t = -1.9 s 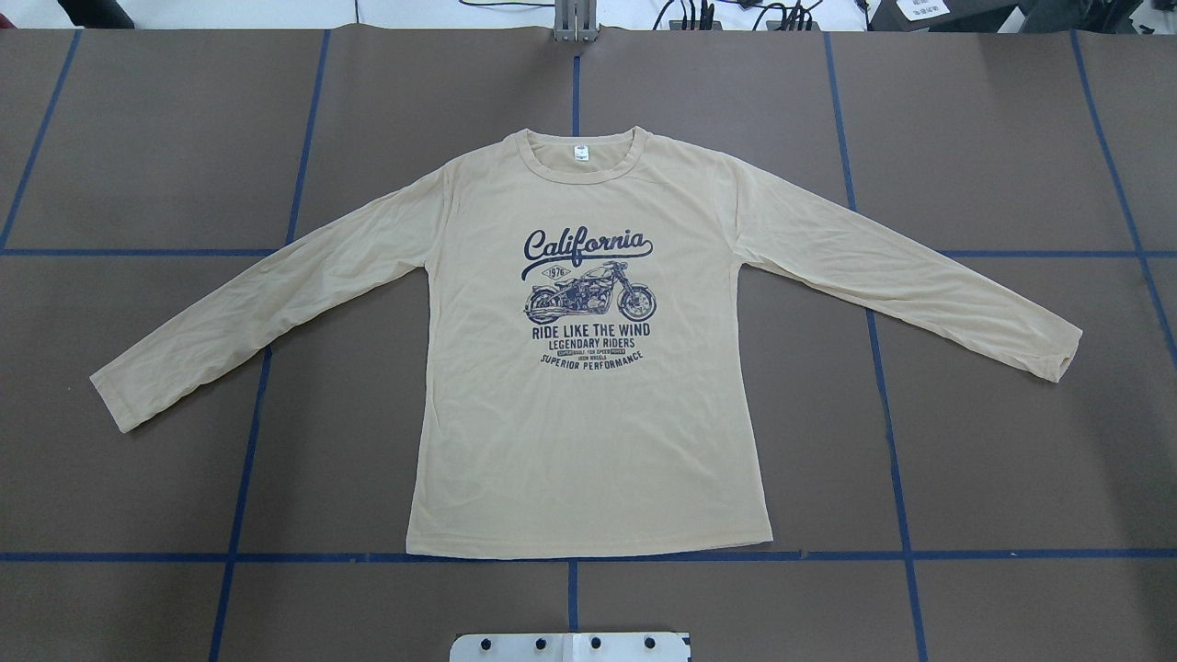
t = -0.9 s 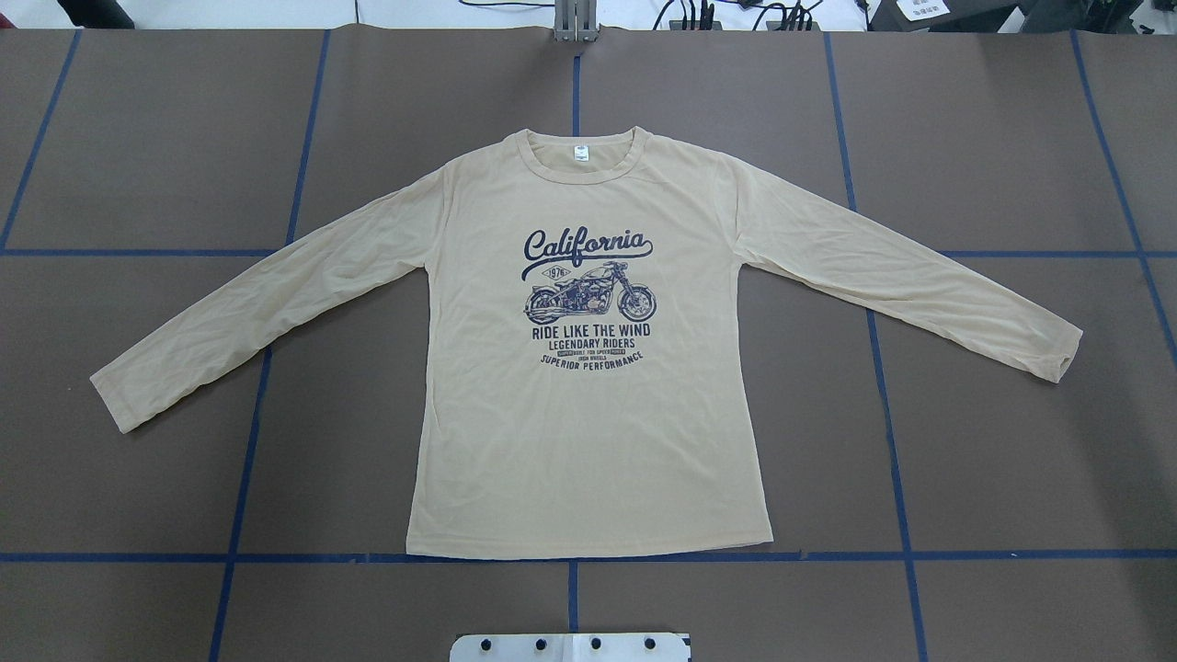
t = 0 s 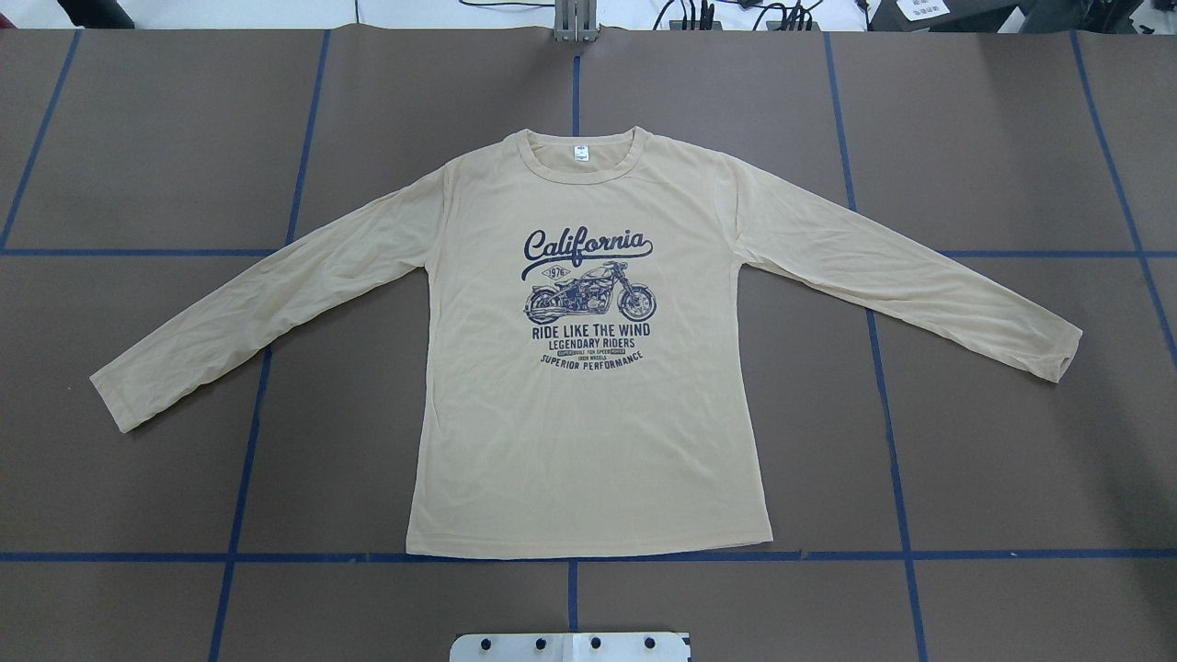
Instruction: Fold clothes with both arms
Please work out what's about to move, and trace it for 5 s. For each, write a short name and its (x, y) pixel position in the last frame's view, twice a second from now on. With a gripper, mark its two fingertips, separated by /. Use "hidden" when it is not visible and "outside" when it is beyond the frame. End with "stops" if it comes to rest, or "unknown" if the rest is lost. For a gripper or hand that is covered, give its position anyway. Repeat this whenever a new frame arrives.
robot's right gripper: outside (1168, 266)/outside (1097, 292)/(1155, 299) (1072, 316)/(1120, 319) (1067, 332)/(1111, 334) (1060, 334)/(1102, 336) (1049, 329)/(1086, 330) (1050, 325)/(1071, 326) (1049, 315)/(1051, 315) (946, 230)/(947, 231) (745, 172)/(746, 173)

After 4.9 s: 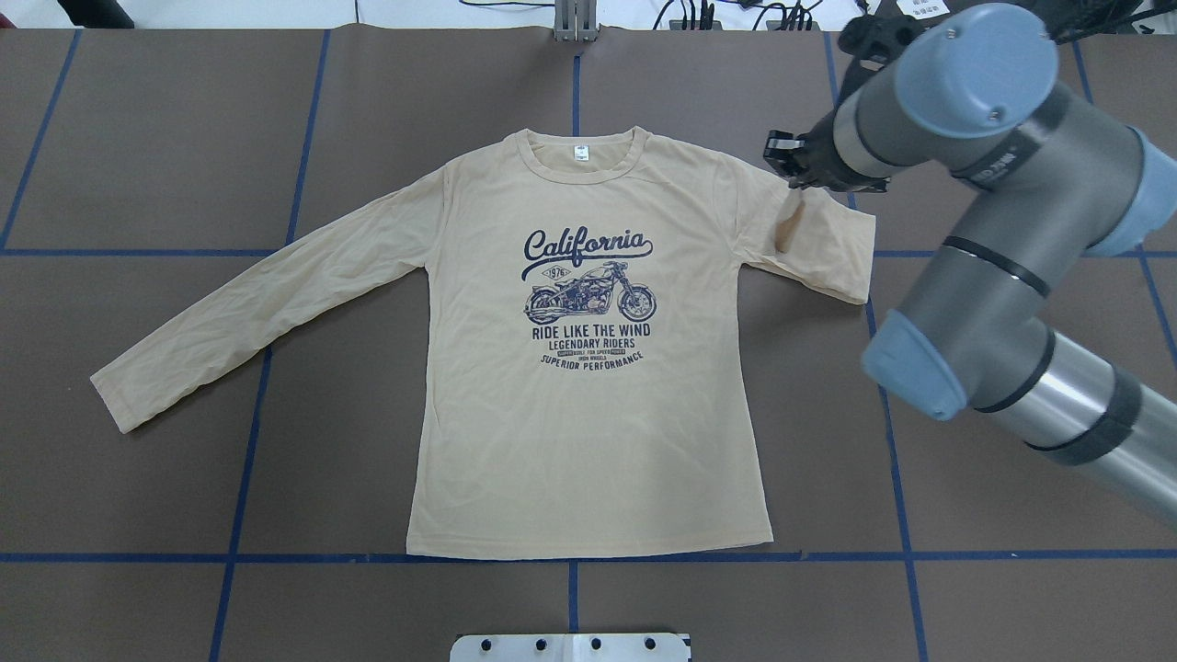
cream long-sleeve shirt: (565, 338) (554, 340) (549, 343) (544, 347) stops
robot's left gripper: outside outside outside outside outside outside (10, 255)/(71, 299) (75, 341)/(137, 375) (93, 387)/(148, 419) (103, 403)/(147, 431) (106, 408)/(144, 432)
robot's right gripper: (790, 180)/(791, 181) (598, 146)/(599, 146) (463, 129)/(466, 130) (385, 97)/(430, 121) (427, 63)/(497, 98) (608, 87)/(684, 111) (881, 161)/(966, 165) (1087, 238)/(1168, 234) (1160, 272)/outside stops

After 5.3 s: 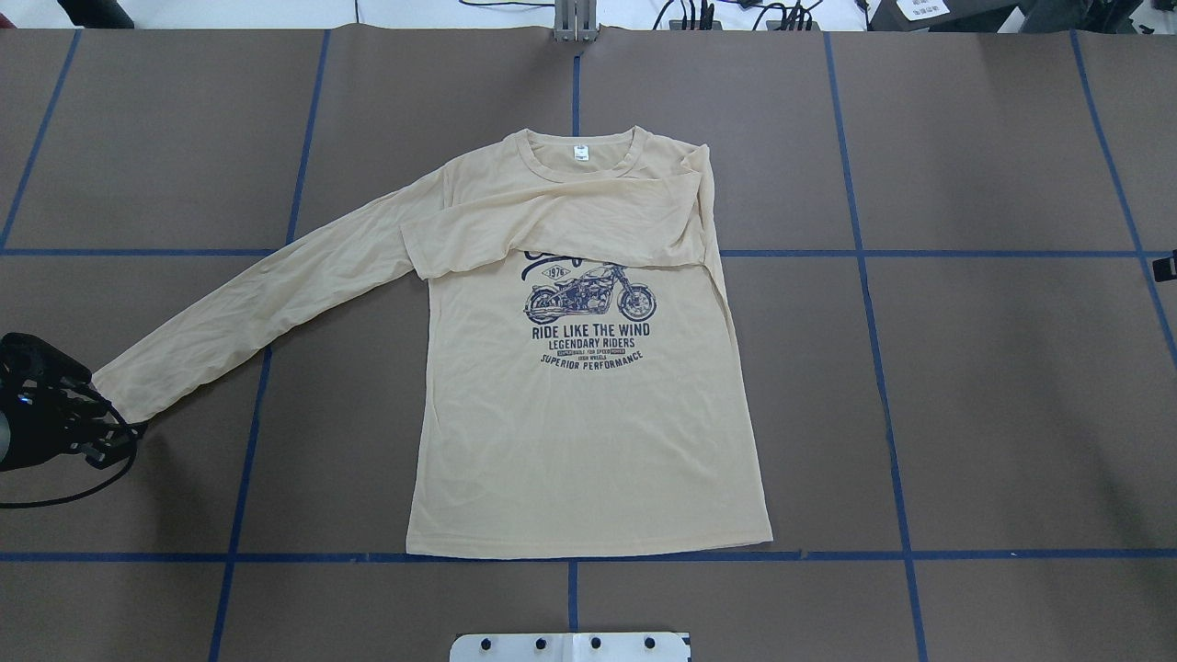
robot's left gripper: (108, 409)/(143, 431) (114, 412)/(139, 428) (114, 412)/(139, 428) (122, 416)/(133, 423) (137, 416)/(137, 416) (159, 377)/(159, 378) (136, 345)/(171, 374) (105, 352)/(145, 385) (100, 364)/(139, 396) (106, 368)/(143, 400) (120, 382)/(155, 412)

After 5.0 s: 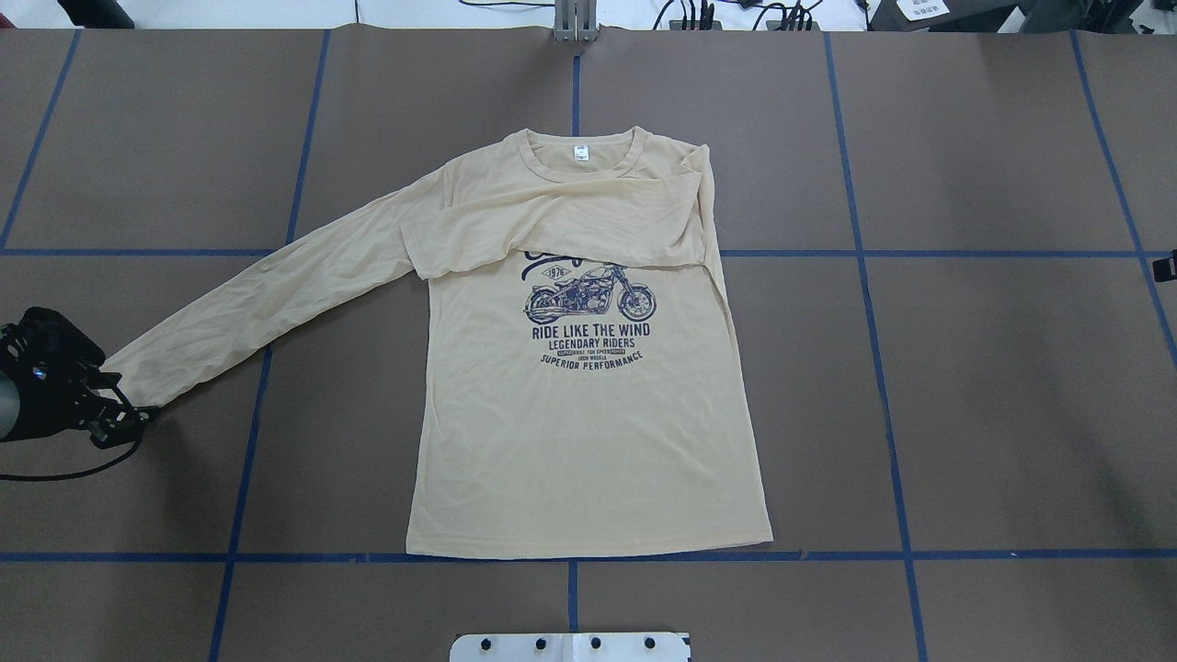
cream long-sleeve shirt: (541, 349) (541, 349) (541, 349) (541, 349) (542, 349) (549, 349) (561, 348) (575, 349) (581, 349) stops
robot's left gripper: (120, 382)/(155, 413) (124, 388)/(157, 416) (133, 393)/(153, 411) (136, 395)/(153, 410) (151, 398)/(151, 399) (190, 377)/(190, 378) (315, 261)/(316, 262) (442, 169)/(442, 169) (586, 131)/(587, 131) (705, 189)/(714, 190) (704, 197)/(766, 201)

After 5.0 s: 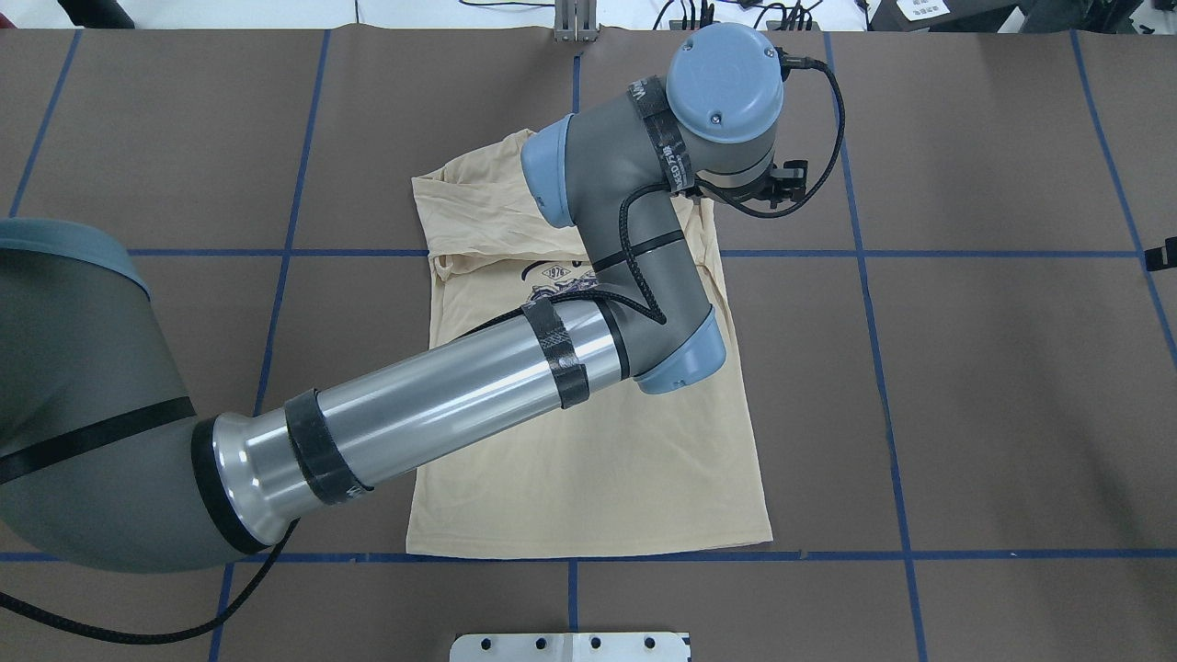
robot's left gripper: (702, 197)/(766, 201) (602, 226)/(669, 248) (464, 292)/(527, 321) (418, 400)/(484, 421) (405, 500)/(474, 509) (400, 521)/(450, 527) (417, 532)/(439, 535) (424, 538)/(425, 538) (417, 549)/(419, 550) stops
robot's right gripper: (1151, 259)/outside (1096, 251)/(1172, 261) (960, 315)/(1036, 335) (871, 407)/(948, 429) (841, 464)/(920, 482) (839, 466)/(918, 484) (840, 466)/(918, 484) (836, 469)/(914, 487) (789, 481)/(855, 498) (777, 501)/(829, 514) (756, 513)/(801, 523)

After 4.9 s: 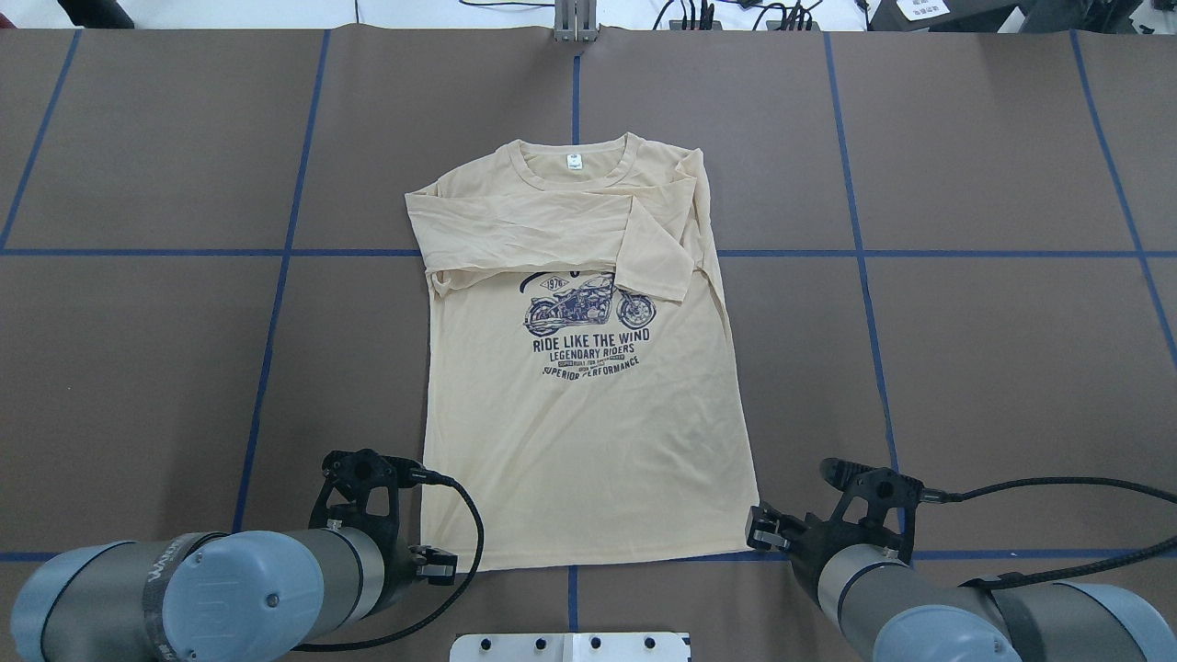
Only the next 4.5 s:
cream long-sleeve shirt: (581, 362) (581, 362) (581, 362) (581, 362) (581, 362) (581, 367) (583, 418) (596, 461) (596, 400) (593, 364)
robot's left gripper: (425, 553)/(426, 553) (426, 553)/(428, 554) (426, 553)/(428, 553) (425, 553)/(427, 553) (425, 553)/(426, 553) (426, 555)/(428, 555) (411, 595)/(413, 596) (391, 606)/(392, 607) (445, 427)/(447, 428) (411, 300)/(413, 300)
robot's right gripper: (761, 509)/(809, 521) (751, 519)/(788, 527) (751, 528)/(787, 535) (748, 532)/(780, 538) (754, 537)/(761, 538) (755, 519)/(756, 520) (791, 573)/(793, 573) (823, 584)/(825, 584) (757, 430)/(758, 431) (757, 298)/(758, 299)

